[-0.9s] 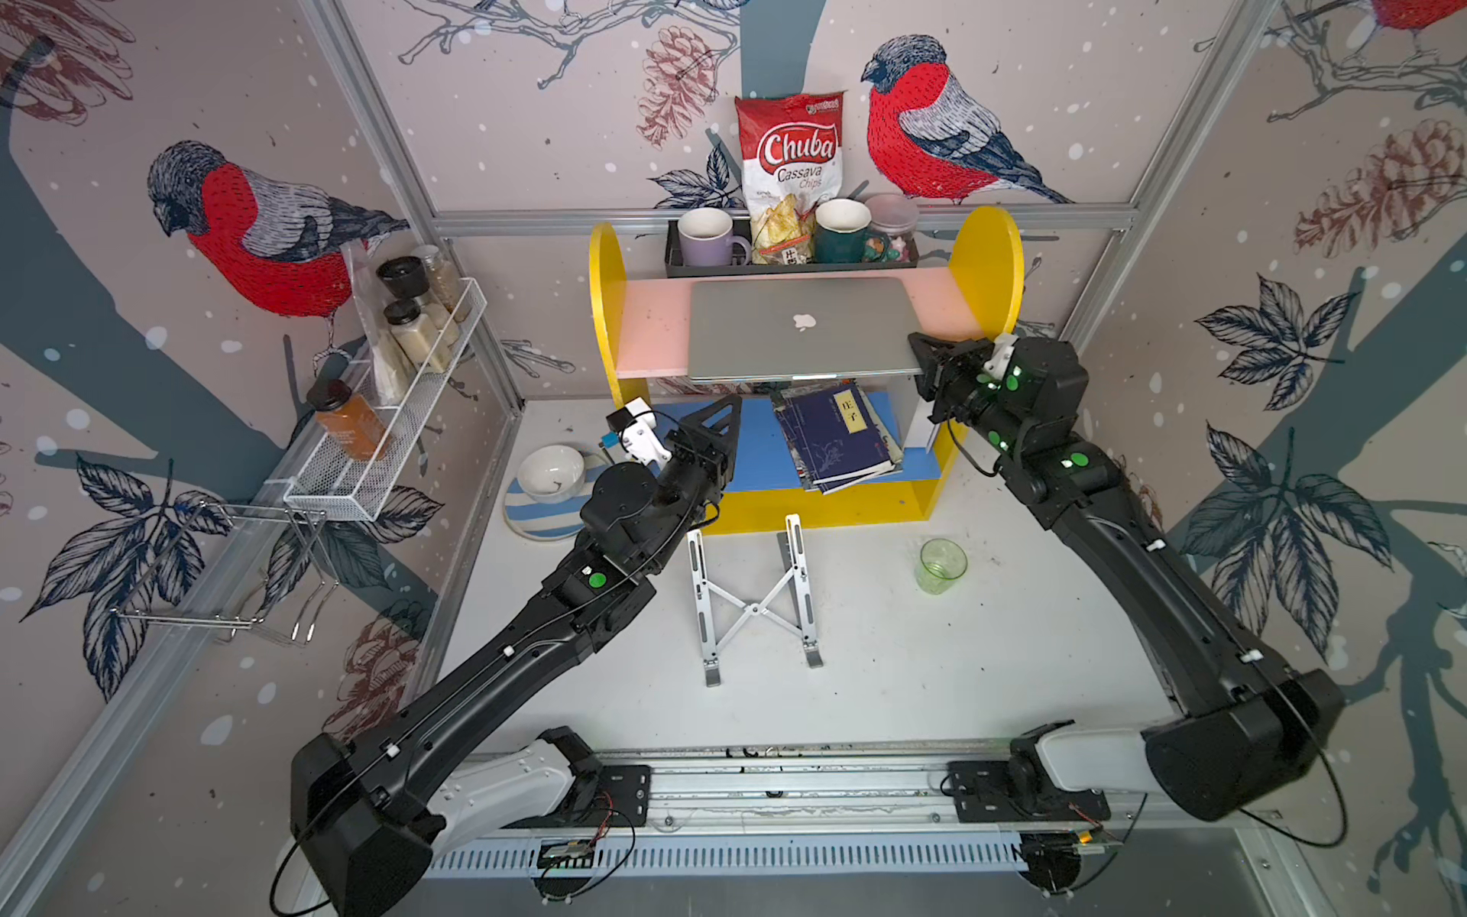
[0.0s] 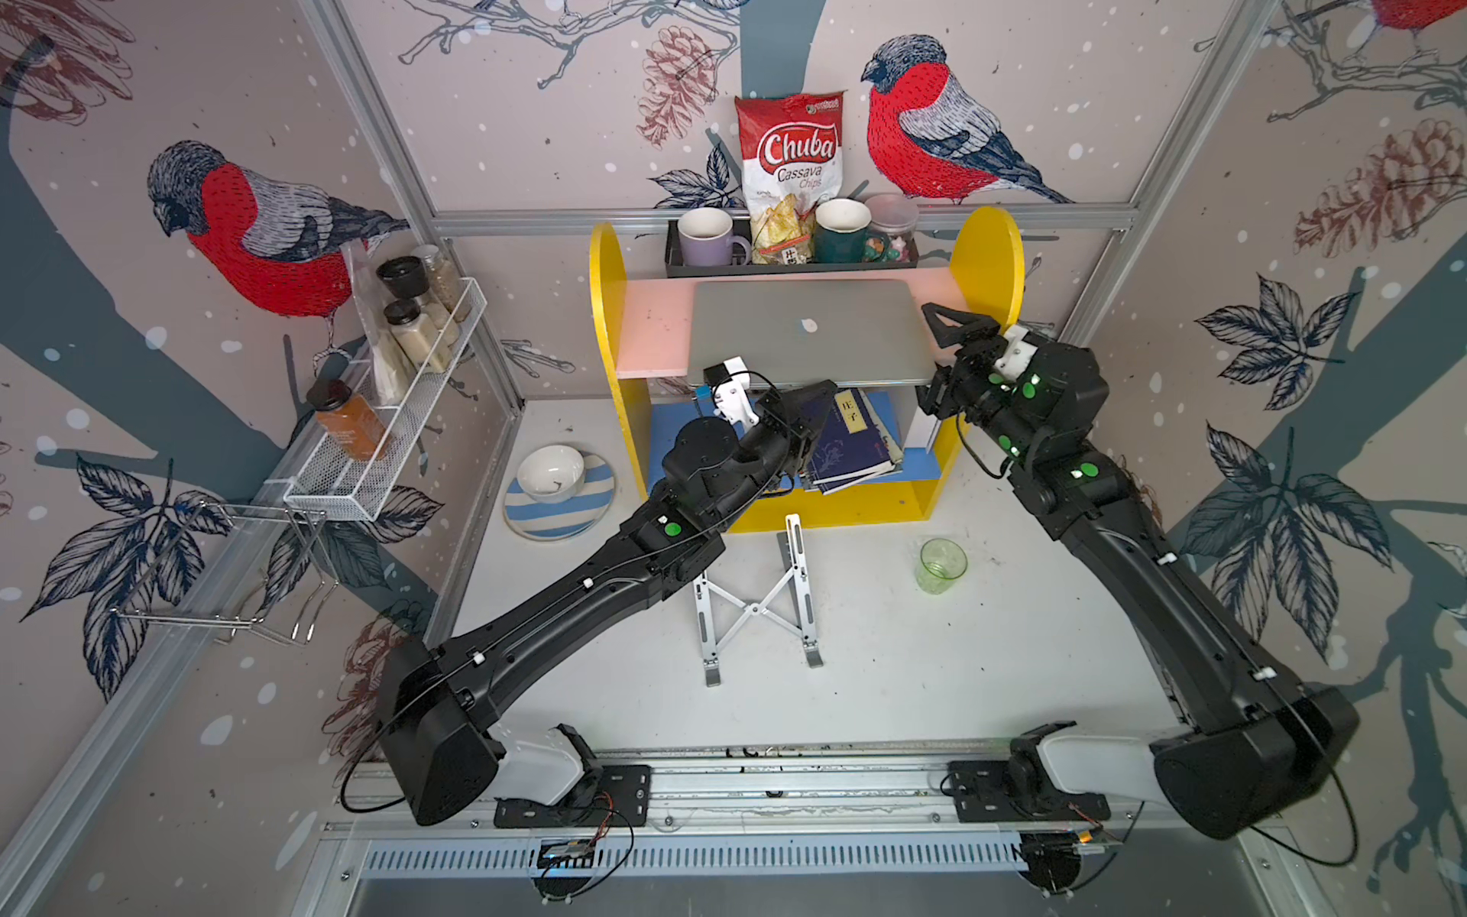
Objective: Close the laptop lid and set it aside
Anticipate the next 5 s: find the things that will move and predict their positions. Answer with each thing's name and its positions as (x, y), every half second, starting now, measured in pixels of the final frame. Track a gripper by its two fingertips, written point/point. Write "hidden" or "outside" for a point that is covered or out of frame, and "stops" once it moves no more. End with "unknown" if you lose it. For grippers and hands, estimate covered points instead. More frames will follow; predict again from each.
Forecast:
robot's left gripper: (832, 384)/(832, 383) (860, 376)/(861, 374) (883, 358)/(884, 356) (881, 334)/(882, 333) (886, 320)/(886, 319) (885, 321)/(886, 317) (856, 347)/(865, 324) (684, 444)/(723, 425) (598, 528)/(643, 508) (585, 542)/(634, 518) (552, 536)/(615, 517)
robot's right gripper: (926, 307)/(912, 354) (926, 306)/(912, 353) (926, 300)/(908, 351) (930, 296)/(908, 351) (937, 310)/(917, 369) (942, 355)/(933, 402) (956, 377)/(956, 407) (898, 383)/(899, 385) (903, 370)/(904, 373) (898, 385)/(899, 388) (959, 451)/(1004, 483)

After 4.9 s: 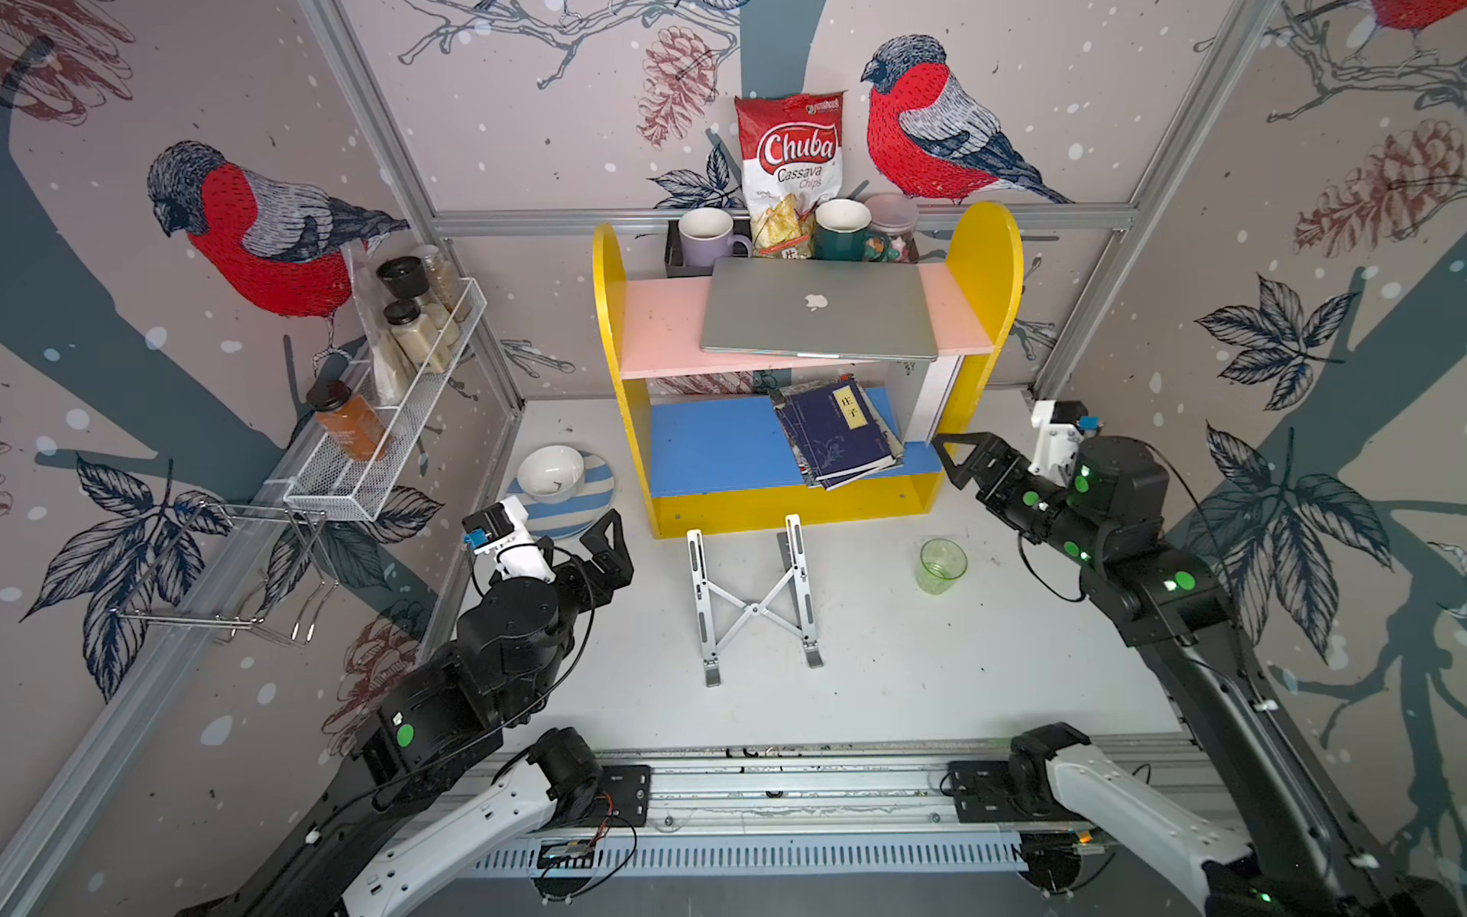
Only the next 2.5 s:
robot's left gripper: (553, 538)/(616, 514) (540, 509)/(611, 491) (551, 542)/(608, 531) (549, 534)/(603, 522) stops
robot's right gripper: (937, 439)/(974, 469) (997, 462)/(1056, 492) (993, 526)/(1053, 546) (984, 511)/(1042, 532) stops

